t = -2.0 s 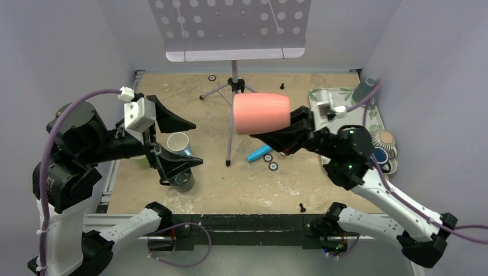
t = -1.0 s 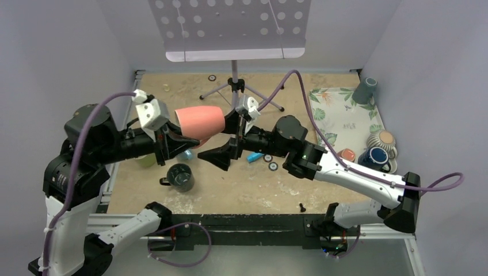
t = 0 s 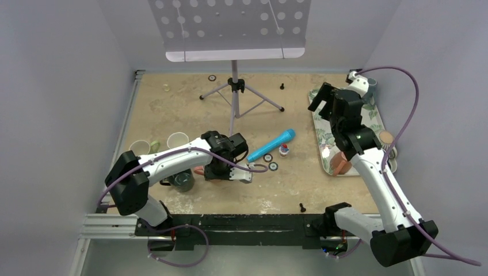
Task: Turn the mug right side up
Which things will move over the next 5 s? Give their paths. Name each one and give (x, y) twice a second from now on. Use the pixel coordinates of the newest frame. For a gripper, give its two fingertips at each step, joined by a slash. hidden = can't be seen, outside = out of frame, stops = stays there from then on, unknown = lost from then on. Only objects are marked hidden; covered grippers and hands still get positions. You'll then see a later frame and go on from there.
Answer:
terracotta mug: (342, 161) (342, 161) (340, 161) (338, 157) (336, 152) (334, 145) (338, 141) (338, 140) (338, 144) (334, 124) (282, 131)
robot's left gripper: (210, 176)/(210, 178) (212, 169)/(209, 185) (203, 149)/(206, 175) (195, 149)/(200, 176) (196, 151)/(200, 178) (196, 154)/(200, 181) (196, 155)/(200, 182) (197, 155)/(201, 181) (197, 155)/(201, 181) (192, 144)/(200, 170) (201, 127)/(210, 157)
robot's right gripper: (315, 98)/(337, 107) (348, 114)/(364, 132) (349, 136)/(360, 154) (332, 126)/(344, 140) (350, 132)/(362, 150) (341, 138)/(342, 156) (350, 130)/(348, 148) (351, 130)/(349, 149) (349, 134)/(349, 134) (339, 112)/(340, 112) (280, 128)/(280, 128)

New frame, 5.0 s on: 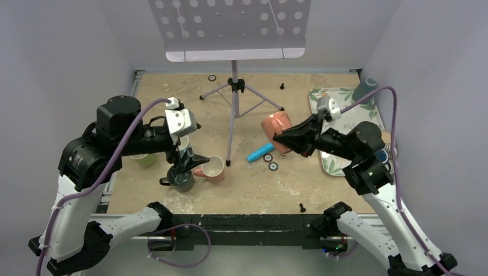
terracotta mug: (278, 131) (249, 145) (237, 147) (188, 131) (146, 118) (147, 112) (148, 117) stops
robot's left gripper: (202, 127)/(211, 157) (227, 132)/(228, 160) (229, 159)/(229, 159) (175, 139)/(176, 140) (140, 118)/(141, 118) (154, 117)/(154, 118) (154, 122)/(162, 126) (142, 101)/(159, 111) (135, 95)/(157, 108) (149, 138)/(170, 152) (155, 141)/(175, 154)
robot's right gripper: (275, 134)/(275, 134) (248, 157)/(248, 156) (240, 163)/(240, 162) (247, 137)/(259, 112) (251, 134)/(266, 112) (254, 125)/(274, 108) (264, 113)/(286, 104) (287, 100)/(309, 102) (318, 98)/(338, 108) (358, 118)/(369, 136) (400, 148)/(400, 169)

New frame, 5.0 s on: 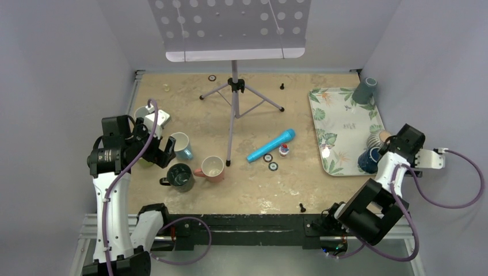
dark blue mug: (371, 160) (371, 159) (360, 152) (356, 150) (344, 147) (340, 150) (338, 152) (338, 152) (337, 152) (336, 147) (311, 137)
robot's left gripper: (155, 141)/(175, 154) (156, 141)/(175, 154) (155, 141)/(175, 154) (156, 141)/(175, 153) (156, 141)/(175, 153) (157, 142)/(176, 154) (160, 141)/(179, 154) (161, 143)/(179, 156) (161, 146)/(179, 160) (161, 148)/(179, 161) (174, 143)/(187, 160)
robot's right gripper: (400, 149)/(399, 169) (391, 156)/(390, 172) (371, 139)/(373, 152) (370, 140)/(372, 151) (357, 135)/(358, 142) (346, 131)/(346, 131) (341, 120)/(342, 121) (338, 129)/(355, 141) (336, 143)/(348, 149) (341, 137)/(343, 138) (314, 115)/(316, 115)

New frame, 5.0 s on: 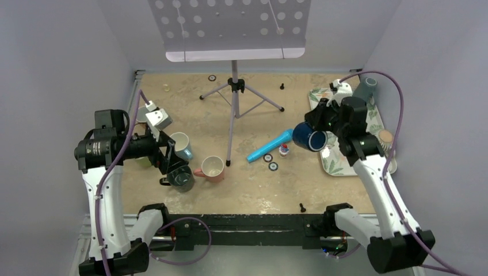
dark blue mug: (310, 136) (260, 136) (213, 135) (200, 135) hidden (143, 191) (145, 188) (146, 185) stops
robot's left gripper: (176, 142)/(189, 160) (193, 136)/(197, 158) (200, 134)/(200, 152) (199, 141)/(199, 143) (146, 175)/(147, 176) (145, 199)/(147, 201) (152, 192)/(153, 193) (144, 180)/(156, 190) (151, 150)/(167, 160) stops
robot's right gripper: (308, 114)/(310, 114) (239, 123)/(240, 122) (206, 106)/(207, 105) (190, 108)/(194, 102) (202, 109)/(221, 96) (219, 117)/(237, 102) (222, 118)/(241, 103) (265, 104)/(290, 105) (350, 94)/(367, 110) (356, 73)/(374, 81) (363, 72)/(382, 78)

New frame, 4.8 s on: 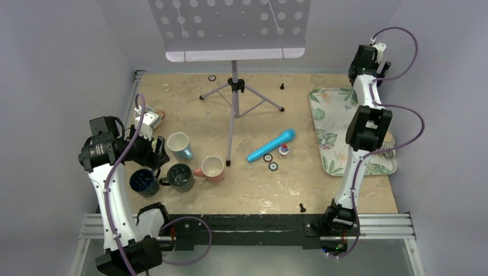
grey-green faceted mug: hidden hidden (358, 94) (325, 109) (322, 114) (322, 111) (321, 109) (320, 107) (320, 105) (320, 103) (330, 99)
robot's right gripper: (361, 74)/(381, 81) (361, 77)/(379, 83) (358, 83)/(373, 87) (321, 98)/(337, 99) (316, 100)/(338, 104) (334, 125)/(349, 132) (330, 122)/(344, 126) (323, 118)/(333, 120) (319, 119)/(332, 120) (326, 116)/(328, 116) (332, 119)/(334, 119)

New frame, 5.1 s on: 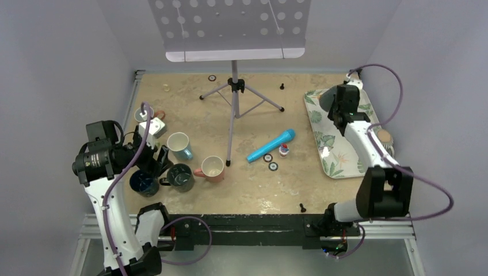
grey-green faceted mug: (332, 98) (339, 70) (332, 65) (227, 76) (191, 93) (169, 104) hidden hidden hidden hidden (120, 176)
robot's left gripper: (159, 149)/(173, 163) (168, 132)/(185, 155) (175, 122)/(186, 144) (176, 118)/(184, 141) (171, 110)/(182, 133) (167, 114)/(170, 116) (123, 150)/(126, 151) (122, 176)/(124, 177) (126, 180)/(131, 181) (117, 164)/(131, 167) (130, 150)/(145, 158)
robot's right gripper: (335, 113)/(337, 114) (342, 87)/(344, 88) (323, 82)/(324, 81) (213, 98)/(214, 97) (182, 118)/(183, 116) (168, 136)/(179, 119) (205, 116)/(225, 99) (209, 119)/(232, 103) (243, 99)/(269, 94) (351, 101)/(369, 119) (385, 134)/(391, 154)

